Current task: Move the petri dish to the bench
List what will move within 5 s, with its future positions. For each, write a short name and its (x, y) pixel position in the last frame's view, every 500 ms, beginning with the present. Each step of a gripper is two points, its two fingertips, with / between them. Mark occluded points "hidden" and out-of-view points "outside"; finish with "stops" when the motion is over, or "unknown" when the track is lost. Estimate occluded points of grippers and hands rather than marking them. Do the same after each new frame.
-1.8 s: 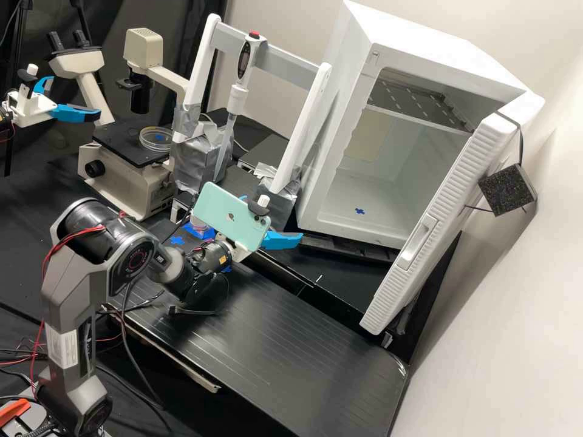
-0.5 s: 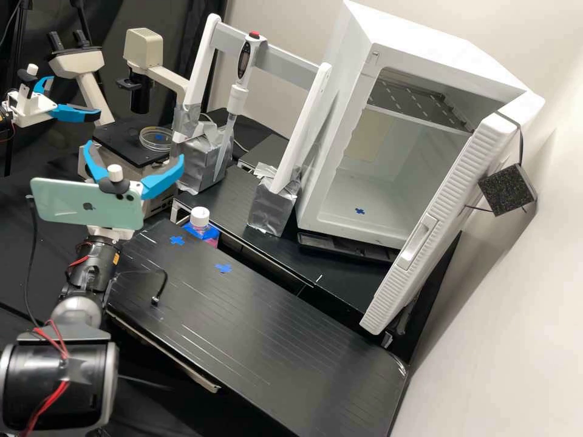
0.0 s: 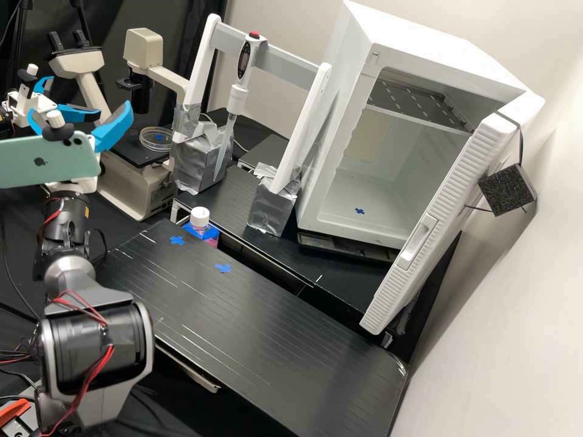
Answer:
robot's right gripper: (135, 115)/(42, 118) (125, 93)/(40, 96) (152, 101)/(75, 95) (165, 116)/(94, 104) (181, 129)/(114, 113) (181, 144)/(118, 123) (178, 146)/(126, 127) (176, 146)/(137, 131) (178, 145)/(140, 131) (177, 146)/(139, 131) (176, 152)/(137, 139)

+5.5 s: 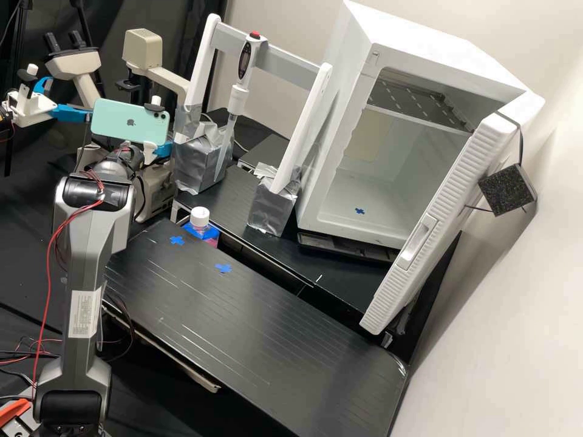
robot's right gripper: (188, 146)/(124, 129) (188, 145)/(124, 127) (187, 133)/(122, 118) (187, 132)/(122, 119) (180, 126)/(110, 113) (158, 112)/(82, 101) (161, 109)/(88, 101) (180, 124)/(112, 114) (185, 131)/(119, 119) (173, 135)/(133, 127) (175, 139)/(135, 129)

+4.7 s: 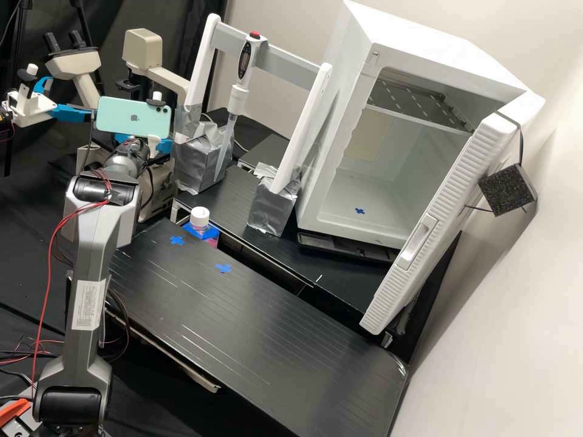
clear petri dish: (158, 139) hidden hidden hidden hidden hidden hidden hidden (135, 201) (151, 209) (184, 229)
robot's right gripper: (173, 138)/(133, 129) (176, 139)/(136, 129) (176, 139)/(135, 129) (175, 139)/(135, 128) (165, 127)/(122, 116) (147, 125)/(100, 121) (140, 137)/(91, 133) (132, 158)/(80, 155) (155, 194)/(103, 187) (177, 210)/(125, 199) (209, 235)/(159, 222)

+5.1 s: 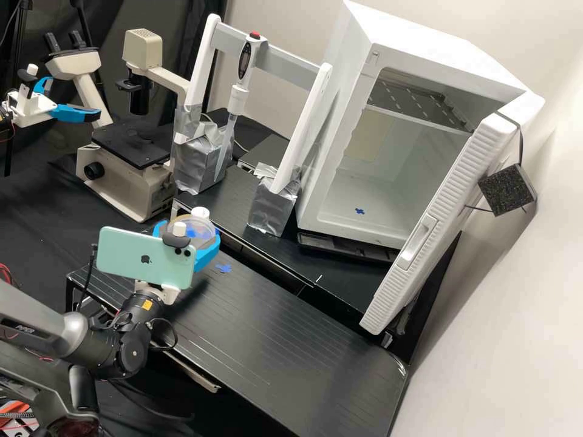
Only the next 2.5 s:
clear petri dish: (191, 234) (219, 259) (220, 263) stops
robot's right gripper: (218, 241)/(170, 227) (243, 270)/(199, 250) (253, 285)/(185, 249) (250, 263)/(177, 234) (229, 220)/(151, 187) (241, 234)/(173, 193)

